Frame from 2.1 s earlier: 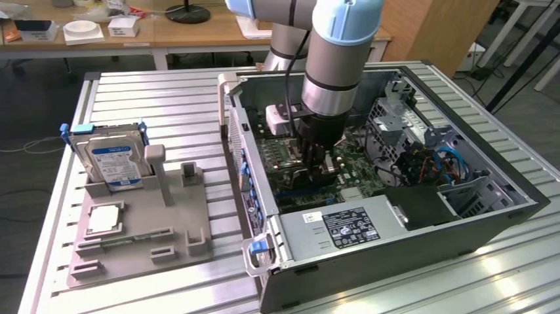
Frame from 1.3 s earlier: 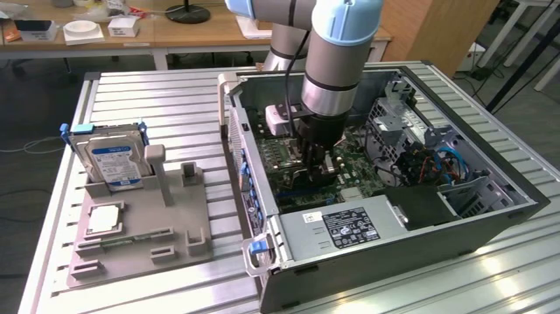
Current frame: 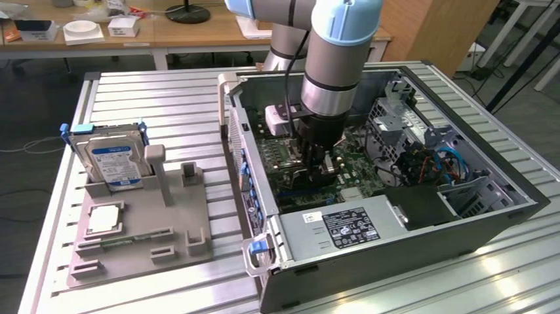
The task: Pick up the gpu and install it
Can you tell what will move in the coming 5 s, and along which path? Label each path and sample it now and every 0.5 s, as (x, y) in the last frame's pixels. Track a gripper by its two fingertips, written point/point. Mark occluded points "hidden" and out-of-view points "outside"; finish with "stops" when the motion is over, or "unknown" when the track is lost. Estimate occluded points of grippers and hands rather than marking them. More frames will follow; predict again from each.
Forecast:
gripper: (306, 177)/(309, 184) (306, 177)/(309, 184) (306, 177)/(309, 184) (306, 177)/(309, 184) (305, 174)/(311, 187) (304, 173)/(311, 188) (304, 172)/(311, 188) (304, 171)/(312, 186) (305, 169)/(312, 184) (305, 166)/(313, 182) (307, 162)/(314, 177)

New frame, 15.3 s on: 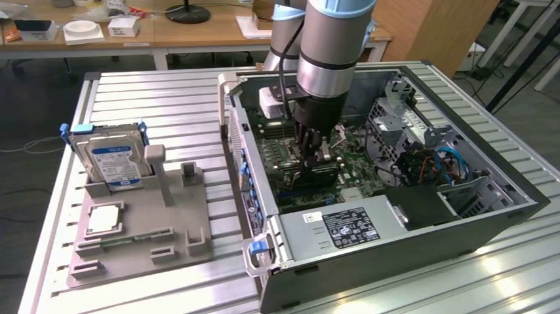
gripper: (304, 170)/(304, 171) (304, 170)/(304, 170) (305, 166)/(305, 167) (302, 164)/(302, 164) (298, 162)/(298, 162) (292, 163)/(292, 163) (287, 163)/(287, 164) (283, 164)/(283, 164) (279, 164)/(279, 164) (277, 163)/(277, 163) (275, 162)/(275, 163)

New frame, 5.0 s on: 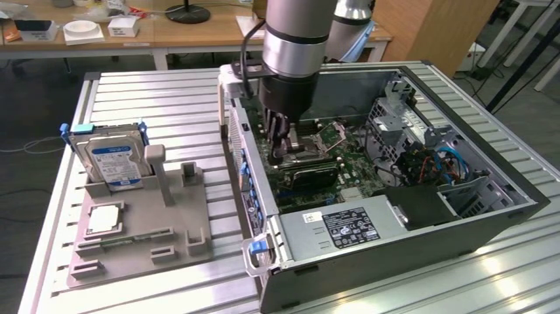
gripper: (275, 162)/(275, 163) (273, 162)/(273, 162) (270, 161)/(270, 161) (268, 160)/(268, 160) (267, 160)/(268, 160) (265, 160)/(265, 161) stops

